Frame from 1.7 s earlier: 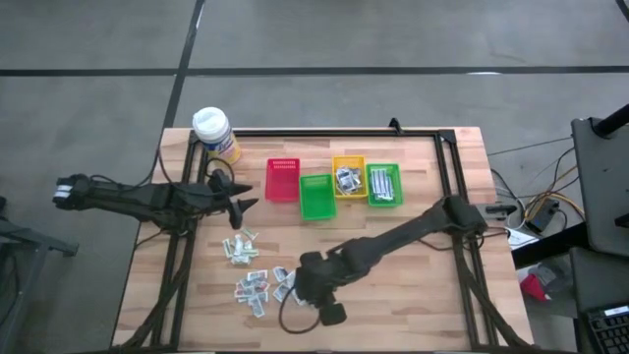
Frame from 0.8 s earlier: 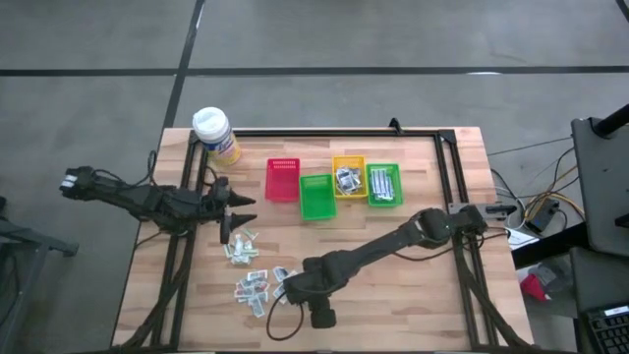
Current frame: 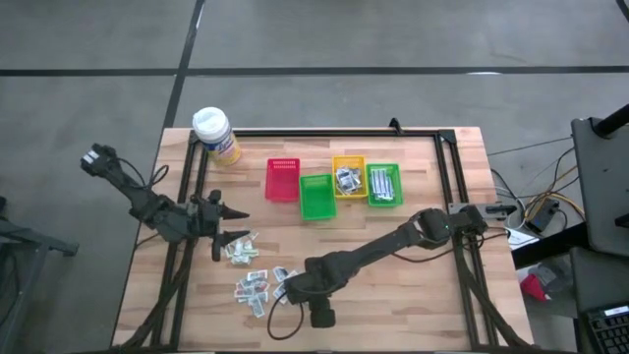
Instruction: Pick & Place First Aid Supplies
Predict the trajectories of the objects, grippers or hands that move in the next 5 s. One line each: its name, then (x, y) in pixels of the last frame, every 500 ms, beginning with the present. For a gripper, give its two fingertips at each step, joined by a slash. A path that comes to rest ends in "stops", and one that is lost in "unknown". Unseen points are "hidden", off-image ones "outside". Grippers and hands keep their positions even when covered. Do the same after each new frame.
robot's right gripper: (313, 305)/(312, 296) (313, 305)/(312, 297) (313, 306)/(313, 298) (317, 303)/(317, 298) (316, 301)/(316, 301) (302, 305)/(302, 305) (291, 287)/(291, 287) (319, 223)/(319, 223) (333, 178)/(333, 178) (343, 158)/(343, 158) (348, 169)/(348, 169)

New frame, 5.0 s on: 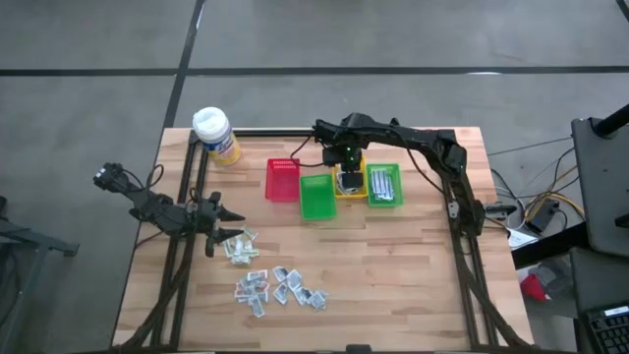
robot's right gripper: (348, 169)/(348, 169) (347, 169)/(347, 169) (347, 168)/(347, 168) (351, 171)/(352, 164) (346, 168)/(347, 161) (329, 201)/(330, 192) (325, 240)/(326, 231) (309, 282)/(309, 272) (310, 302)/(314, 293) stops

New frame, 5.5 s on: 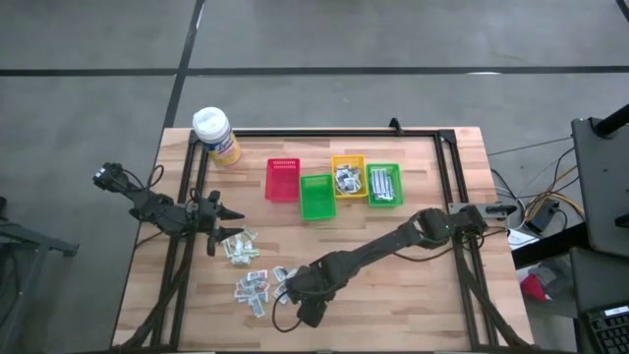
robot's right gripper: (316, 307)/(321, 299) (319, 306)/(323, 299) (320, 305)/(324, 300) (320, 303)/(322, 301) (320, 303)/(320, 303) (314, 302)/(314, 302) (320, 292)/(320, 292) (331, 273)/(331, 273) (332, 251)/(332, 251) (329, 208)/(329, 208) (337, 165)/(337, 165)

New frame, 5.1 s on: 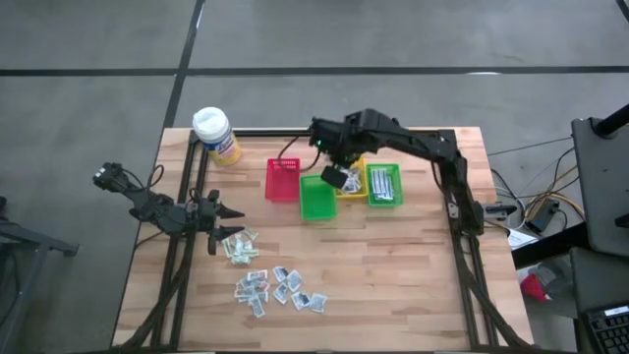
robot's right gripper: (339, 159)/(339, 159) (349, 139)/(349, 139) (357, 151)/(357, 151) (357, 164)/(357, 164) (354, 175)/(354, 175) (350, 174)/(350, 174) (351, 177)/(351, 175) (357, 177)/(358, 173) (339, 200)/(339, 196) (333, 250)/(333, 245) (323, 293)/(323, 284)

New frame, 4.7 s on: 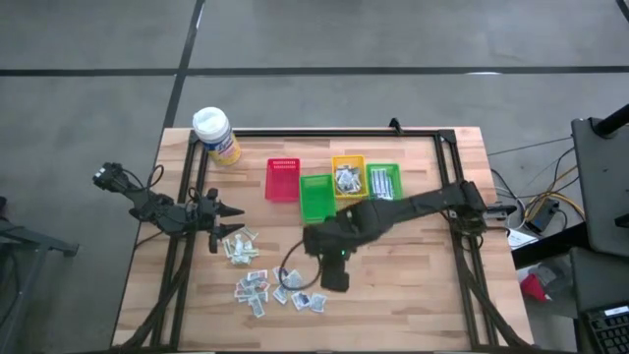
robot's right gripper: (324, 269)/(325, 262) (323, 301)/(324, 292) (322, 307)/(322, 298) (326, 308)/(323, 299) (325, 311)/(320, 302) (327, 309)/(320, 302) (331, 307)/(324, 301) (326, 308)/(318, 303) (324, 306)/(321, 304) (327, 302)/(326, 301) (335, 299)/(335, 299)

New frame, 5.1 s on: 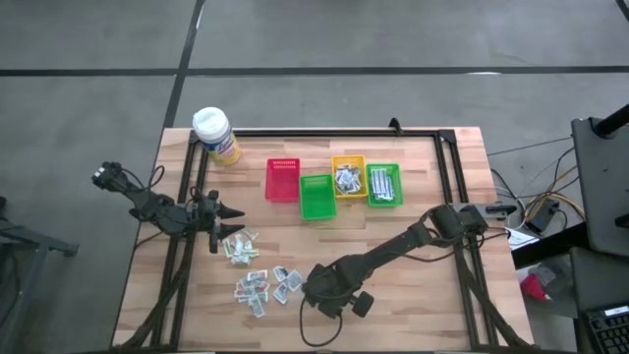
small white first aid packet: hidden hidden (352, 311) (337, 264) (329, 217) (332, 183) (336, 173) hidden (345, 178) stops
robot's right gripper: (336, 299)/(336, 299) (365, 305)/(365, 305) (355, 315)/(355, 315) (330, 276)/(330, 276) (328, 219)/(328, 219) (333, 180)/(333, 180) (337, 163)/(337, 163) (345, 164)/(345, 164) (350, 171)/(350, 171) stops

